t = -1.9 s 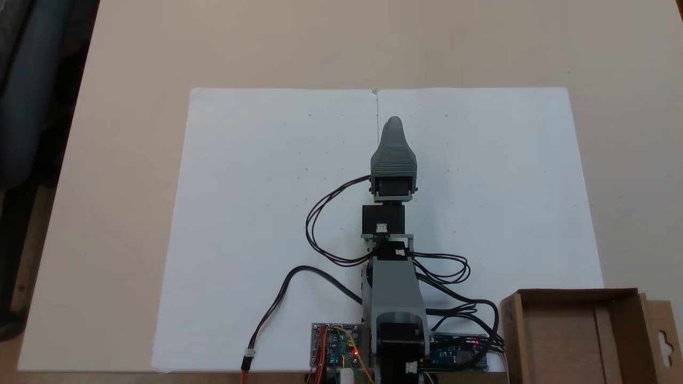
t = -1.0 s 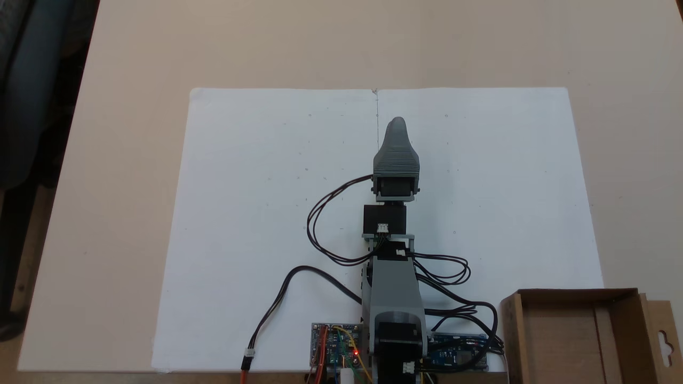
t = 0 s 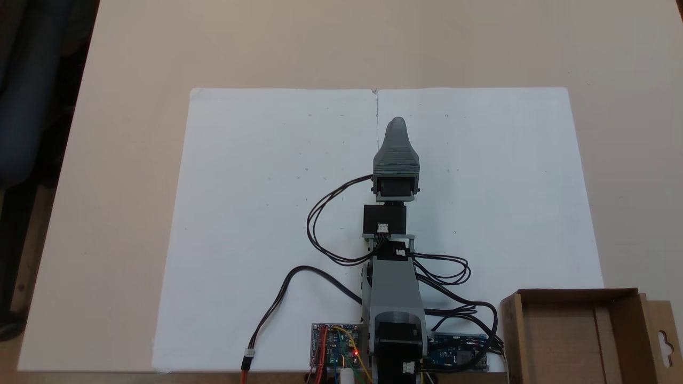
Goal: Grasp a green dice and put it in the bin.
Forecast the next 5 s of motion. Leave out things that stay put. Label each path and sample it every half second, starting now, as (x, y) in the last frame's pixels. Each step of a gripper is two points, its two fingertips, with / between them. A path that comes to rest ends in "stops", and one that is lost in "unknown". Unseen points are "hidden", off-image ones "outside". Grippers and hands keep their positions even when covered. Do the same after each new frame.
gripper: (395, 126)/(391, 128) (395, 126)/(391, 128) (391, 101)/(388, 122) (404, 68)/(399, 104) (400, 98)/(396, 142) (387, 124)/(386, 170) (383, 135)/(383, 181) (377, 138)/(379, 183) (378, 170)/(380, 213) (381, 181)/(379, 222) (382, 181)/(378, 221)

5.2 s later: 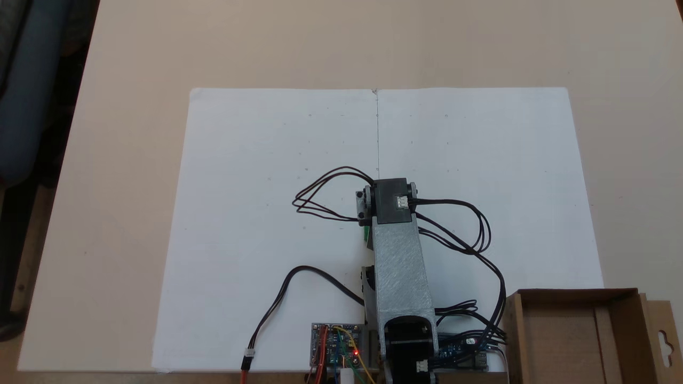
gripper: (379, 180)/(376, 220) (377, 180)/(374, 220) (377, 187)/(375, 224) (376, 189)/(374, 226) (372, 188)/(371, 224) (372, 190)/(371, 225) (372, 193)/(371, 226) (371, 200)/(370, 222) (371, 201)/(370, 218) (458, 95)/(449, 115) (616, 217)/(592, 230)

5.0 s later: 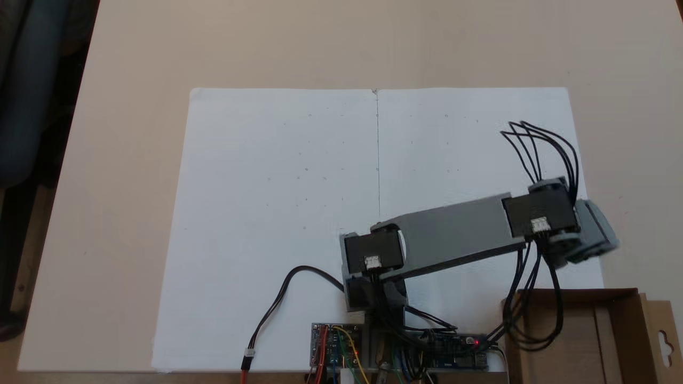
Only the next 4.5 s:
gripper: (616, 217)/(592, 230) (634, 316)/(606, 320) outside/(633, 260) (541, 36)/(516, 79) (391, 17)/(389, 62) (393, 49)/(390, 89) (385, 125)/(384, 157) (383, 135)/(382, 161) (385, 124)/(384, 144) (388, 121)/(386, 132)

